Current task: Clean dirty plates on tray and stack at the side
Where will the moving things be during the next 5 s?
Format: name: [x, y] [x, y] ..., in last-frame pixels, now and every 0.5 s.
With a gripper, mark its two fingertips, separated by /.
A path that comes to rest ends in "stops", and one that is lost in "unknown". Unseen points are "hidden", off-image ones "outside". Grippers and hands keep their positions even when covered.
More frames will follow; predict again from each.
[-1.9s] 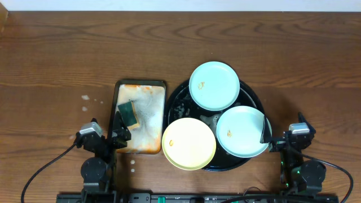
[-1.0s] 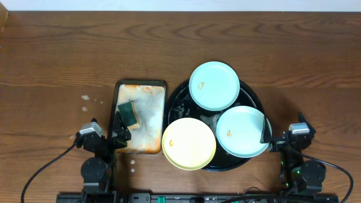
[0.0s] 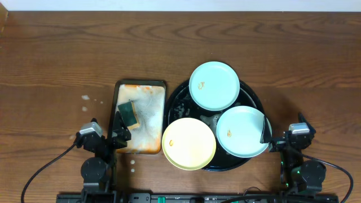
robot's left gripper: [97, 120]/[119, 115] [97, 120]/[119, 115] [97, 120]/[119, 115] [97, 120]/[119, 115] [97, 120]/[119, 115] [97, 120]/[119, 115] [94, 121]/[117, 115] [104, 118]/[127, 115] [111, 100]/[134, 95] [117, 100]/[139, 92] [114, 113]/[131, 106]
robot's right gripper: [265, 116]/[297, 114] [265, 116]/[297, 114] [265, 116]/[297, 114] [265, 116]/[297, 114] [265, 116]/[297, 114] [265, 116]/[297, 114] [265, 116]/[298, 114] [256, 119]/[286, 112] [256, 110]/[285, 103] [250, 86]/[273, 87] [231, 91]/[250, 90]

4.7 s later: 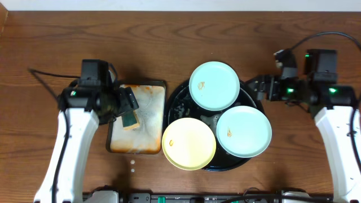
green and yellow sponge: [129, 115] [130, 116] [131, 117] [133, 118] [126, 118] [126, 119] [131, 120] [144, 97] [174, 72] [190, 81] [194, 84]
light blue plate: [214, 86] [214, 86] [214, 86] [214, 86] [214, 86] [214, 86] [214, 86] [214, 86] [210, 90] [207, 90] [205, 88]
robot's left gripper: [115, 109]/[136, 100] [115, 115]/[130, 108] [127, 112]/[132, 111] [130, 112]/[133, 111] [130, 106]/[140, 104] [122, 119]/[131, 117] [134, 117]/[135, 117] [149, 91]/[150, 91] [173, 72]/[174, 72] [187, 80]/[188, 80] [195, 84]/[196, 84]
robot's right gripper: [245, 84]/[265, 85] [231, 92]/[251, 91] [232, 91]/[252, 91] [232, 92]/[251, 92] [231, 92]/[252, 92] [231, 92]/[252, 92] [231, 92]/[253, 92] [231, 85]/[248, 86] [228, 86]/[237, 86] [229, 87]/[235, 87] [228, 86]/[228, 86]

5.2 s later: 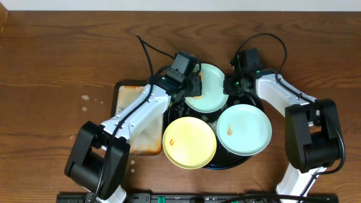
green and yellow sponge: [195, 85] [202, 87] [209, 89] [207, 92] [206, 93] [214, 96] [208, 95] [196, 94] [188, 88] [190, 89] [194, 94]
light blue plate: [204, 88] [216, 90] [218, 91] [218, 92] [219, 93] [219, 93] [218, 94] [210, 96] [203, 95] [202, 94] [204, 97]
light blue plate: [244, 130] [245, 133] [244, 135] [244, 136] [244, 137] stops
robot's left gripper: [195, 84]/[196, 84] [201, 85]/[202, 85] [209, 88]/[210, 88] [209, 92]/[210, 92] [203, 92]/[204, 92] [215, 97]/[216, 96] [212, 97]/[213, 97] [195, 92]/[196, 92] [185, 82]/[188, 82] [164, 83]/[169, 82] [178, 77]/[183, 77]
robot's right gripper: [227, 87]/[227, 87] [241, 92]/[241, 92] [242, 92]/[242, 92] [243, 93]/[243, 93] [243, 94]/[243, 94] [244, 94]/[244, 94] [244, 95]/[244, 95] [242, 96]/[242, 96] [239, 92]/[240, 92] [223, 89]/[232, 89] [225, 93]/[225, 93]

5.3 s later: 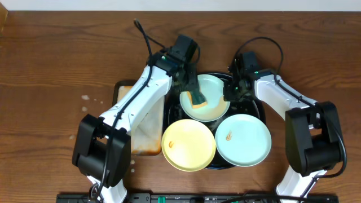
green and yellow sponge: [196, 95] [199, 94] [194, 94] [161, 98] [139, 105] [139, 108] stops
light blue plate: [205, 98] [208, 96] [209, 96] [215, 91] [221, 86] [224, 82] [230, 77] stops
robot's left gripper: [184, 84]/[192, 83] [193, 89]/[206, 88] [197, 94]/[198, 94] [148, 87]/[149, 87] [137, 105]/[138, 104] stops
robot's right gripper: [229, 95]/[229, 95] [232, 95]/[232, 95] [233, 95]/[233, 95] [240, 90]/[240, 90] [247, 73]/[247, 73] [239, 69]/[239, 69] stops

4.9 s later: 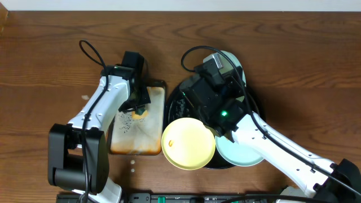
light blue plate: [230, 77] [230, 77] [230, 77] [230, 77] [234, 79] [238, 81] [244, 84] [254, 93] [284, 100] [315, 107] [322, 108]
robot's right gripper: [240, 69]/[240, 69] [240, 69]/[240, 69] [240, 69]/[240, 69] [240, 69]/[240, 69] [240, 69]/[240, 69] [252, 71]/[252, 71] [256, 71]/[256, 71] [278, 76]/[278, 76] [334, 96]/[334, 96] [338, 110]/[342, 113] [265, 97]/[274, 101]

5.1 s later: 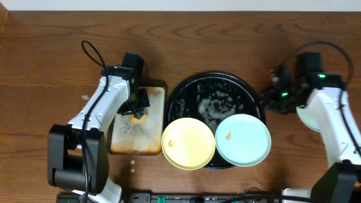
light blue plate: [243, 140] [243, 140] [238, 134] [237, 133] [237, 129] [237, 121] [238, 113] [238, 106] [235, 104] stops
robot's left gripper: [136, 109]/[138, 108] [134, 103]/[136, 103] [134, 104]/[136, 103] [134, 105]/[136, 104] [134, 104]/[137, 103] [134, 104]/[137, 103] [134, 103]/[137, 102] [134, 102]/[137, 102] [134, 102]/[137, 102] [134, 102]/[137, 102] [132, 102]/[140, 101]
robot's right gripper: [255, 104]/[265, 106] [257, 129]/[272, 131] [266, 139]/[266, 139] [263, 120]/[266, 120] [261, 133]/[262, 133] [267, 114]/[267, 114] [263, 98]/[264, 98] [256, 116]/[262, 118] [254, 123]/[259, 126] [257, 105]/[257, 105] [258, 105]/[258, 105]

